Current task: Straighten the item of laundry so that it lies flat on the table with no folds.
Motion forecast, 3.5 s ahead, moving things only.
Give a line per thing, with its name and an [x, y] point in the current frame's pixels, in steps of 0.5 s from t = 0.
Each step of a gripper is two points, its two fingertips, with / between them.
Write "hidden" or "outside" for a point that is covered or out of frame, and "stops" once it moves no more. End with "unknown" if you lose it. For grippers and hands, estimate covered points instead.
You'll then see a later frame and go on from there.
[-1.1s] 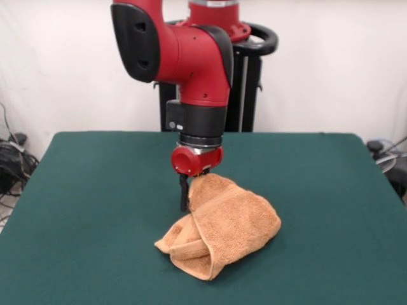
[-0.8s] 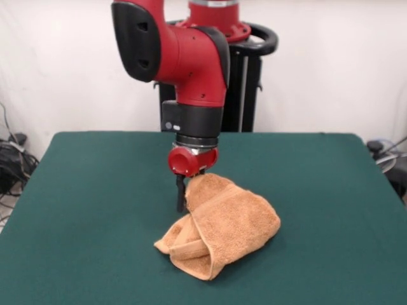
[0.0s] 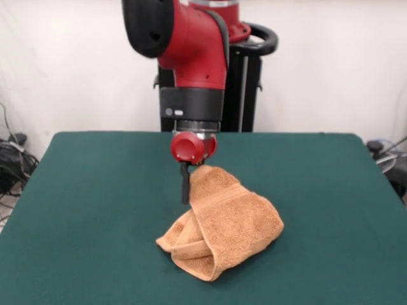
gripper: [195, 196]/[189, 201] [186, 184]/[178, 187] [191, 182]/[184, 185] [198, 184]/[192, 187] [198, 184]/[192, 188] [196, 183]/[193, 187] [197, 183]/[199, 188] [219, 184]/[229, 189]

